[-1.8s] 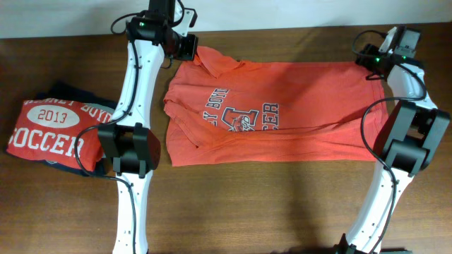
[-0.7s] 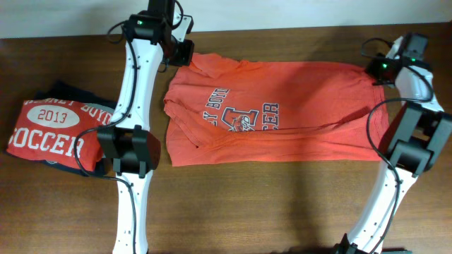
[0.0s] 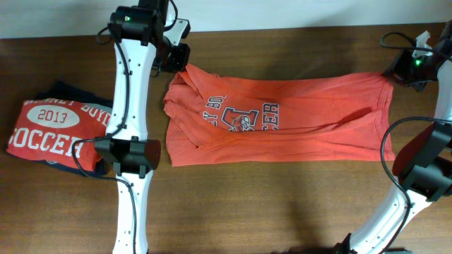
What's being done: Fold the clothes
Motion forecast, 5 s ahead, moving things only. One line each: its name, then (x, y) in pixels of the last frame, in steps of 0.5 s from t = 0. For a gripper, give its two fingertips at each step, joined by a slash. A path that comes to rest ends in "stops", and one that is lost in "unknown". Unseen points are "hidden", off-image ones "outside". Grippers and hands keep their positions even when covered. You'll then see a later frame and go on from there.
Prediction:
orange-red soccer T-shirt: (277, 119) (275, 122) (273, 127) (271, 130) (270, 130) (270, 130) (270, 131) (270, 131) (282, 127) (287, 124) (250, 127)
robot's left gripper: (182, 68)/(182, 68) (191, 75)/(191, 75) (164, 110)/(164, 110) (150, 107)/(150, 107) (142, 111)/(156, 112) (132, 94)/(151, 96) (132, 90)/(152, 92) (133, 88)/(152, 90) (133, 86)/(153, 88) (99, 60)/(125, 61) (92, 59)/(120, 60)
robot's right gripper: (384, 74)/(384, 74) (378, 91)/(378, 91) (391, 103)/(391, 103) (395, 108)/(397, 108) (392, 112)/(402, 117) (383, 98)/(406, 113) (390, 121)/(404, 137) (370, 119)/(379, 129) (383, 128)/(384, 128) (365, 84)/(366, 84) (240, 99)/(241, 99)

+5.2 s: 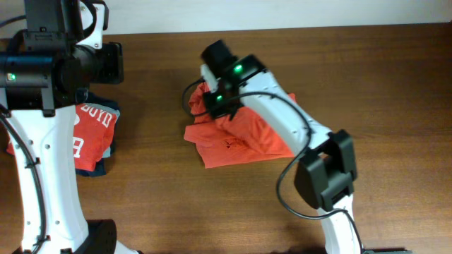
orange-red soccer T-shirt: (244, 128) (241, 127) (241, 127) (241, 127) (241, 127) (241, 127) (240, 127) (295, 116) (252, 119) stops
robot's left gripper: (93, 60)/(120, 61) (93, 62)/(120, 63) (92, 60)/(120, 61) (91, 60)/(121, 61) (112, 61)/(142, 63) (121, 66)/(152, 67) stops
robot's right gripper: (214, 112)/(214, 112) (203, 115)/(218, 111) (230, 127)/(232, 127) (188, 161)/(190, 160) (292, 93)/(310, 99) (284, 123)/(301, 131) (286, 128)/(287, 128) (324, 103)/(326, 103) (253, 118)/(255, 117) (237, 122)/(246, 120) (213, 119)/(224, 116)

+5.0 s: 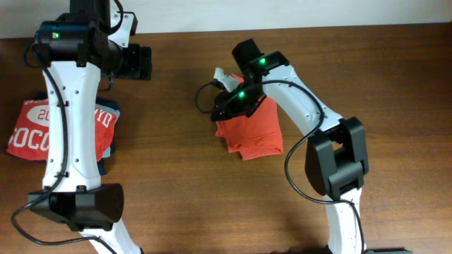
robot's left gripper: (118, 68)/(151, 69) (189, 64)/(197, 67) (221, 96)/(225, 97) (217, 102)/(220, 103) (229, 77)/(233, 80) (236, 104)/(239, 107) (202, 80)/(211, 83) (177, 92)/(200, 89) (192, 116)/(214, 108) (216, 119)/(236, 110) (241, 121)/(245, 119)
robot's right gripper: (213, 119)/(224, 116) (265, 107)/(274, 110) (246, 136)/(249, 137) (251, 129)/(256, 131) (261, 120)/(267, 122) (267, 137)/(274, 139) (277, 149)/(286, 152) (276, 119)/(291, 122) (277, 112)/(279, 112) (266, 126)/(266, 126) (264, 127)/(264, 127)

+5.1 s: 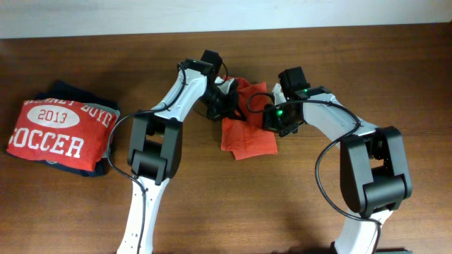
orange-red soccer T-shirt: (247, 120) (212, 106) (129, 72) (51, 96) (60, 126) (59, 130) (57, 131) (55, 131) (51, 133) stops
robot's left gripper: (242, 120)/(243, 119) (206, 100)/(211, 99) (108, 74)/(115, 69) (44, 105)/(48, 98) (59, 143)/(63, 129) (12, 133)/(25, 108) (18, 121)/(27, 114) (39, 128)/(46, 124) (23, 118)/(36, 111) outside/(25, 96) (54, 119)/(107, 127)
robot's right gripper: (264, 128)/(264, 128) (284, 106)/(284, 106) (290, 91)/(290, 91) (290, 94)/(290, 94) (292, 96)/(292, 96) (292, 97)/(292, 97) (291, 93)/(292, 93) (291, 97)/(292, 98) (290, 102)/(291, 102) (294, 81)/(297, 81) (338, 92)/(368, 89)

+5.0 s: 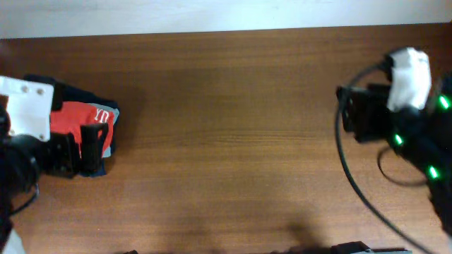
robot's left gripper: (54, 119)/(107, 127) (54, 120)/(108, 128) (54, 120)/(108, 128) (54, 120)/(108, 128) (55, 120)/(108, 128) (54, 120)/(108, 128) (54, 120)/(108, 128) (55, 120)/(109, 129) (72, 77)/(130, 100) (114, 126)/(157, 142) (127, 162)/(166, 175)
robot's right gripper: (338, 92)/(368, 89) (335, 109)/(383, 105) (334, 122)/(382, 119) (332, 100)/(384, 83) (315, 166)/(353, 155) (307, 172)/(342, 164) stops

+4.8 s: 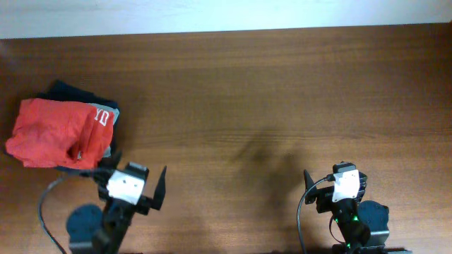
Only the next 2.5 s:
robot's left gripper: (123, 153)/(163, 167) (130, 161)/(168, 174) (132, 158)/(169, 170) stops

